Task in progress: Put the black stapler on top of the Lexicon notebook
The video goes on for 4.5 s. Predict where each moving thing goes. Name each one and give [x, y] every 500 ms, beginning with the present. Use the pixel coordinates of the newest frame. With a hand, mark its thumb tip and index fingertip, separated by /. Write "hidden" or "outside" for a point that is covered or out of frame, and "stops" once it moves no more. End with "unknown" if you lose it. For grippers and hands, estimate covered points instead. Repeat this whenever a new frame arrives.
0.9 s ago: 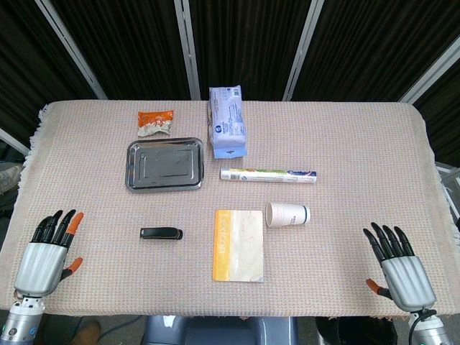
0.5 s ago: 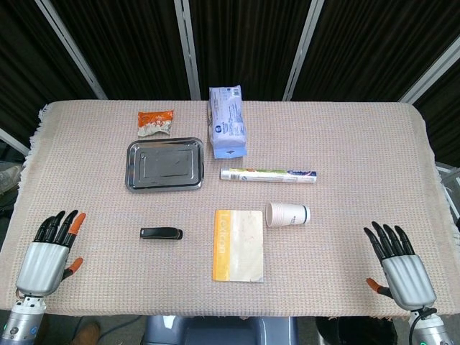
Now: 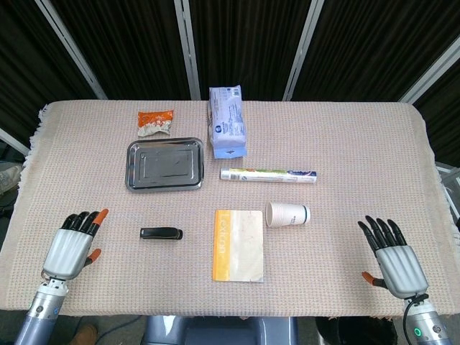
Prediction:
black stapler: [161, 234] [161, 234] [161, 234] [159, 234] [178, 233] [218, 234] [244, 234] stops
left hand: [99, 249]/[107, 210] [126, 245]/[136, 211] [147, 244]/[157, 218] [153, 243]/[162, 221] [171, 241]/[178, 220] [211, 241]/[218, 221] [238, 239]/[244, 219] [239, 241]/[255, 211] [216, 236]/[233, 198] [112, 253]/[111, 209]
right hand: [362, 272]/[359, 221] [363, 274]/[359, 222] [365, 275]/[362, 223] [367, 275]/[365, 223] [366, 276]/[364, 224] [367, 277]/[365, 224] [372, 277]/[373, 223] [374, 276]/[375, 222] [373, 274]/[375, 221] [367, 274]/[365, 222]

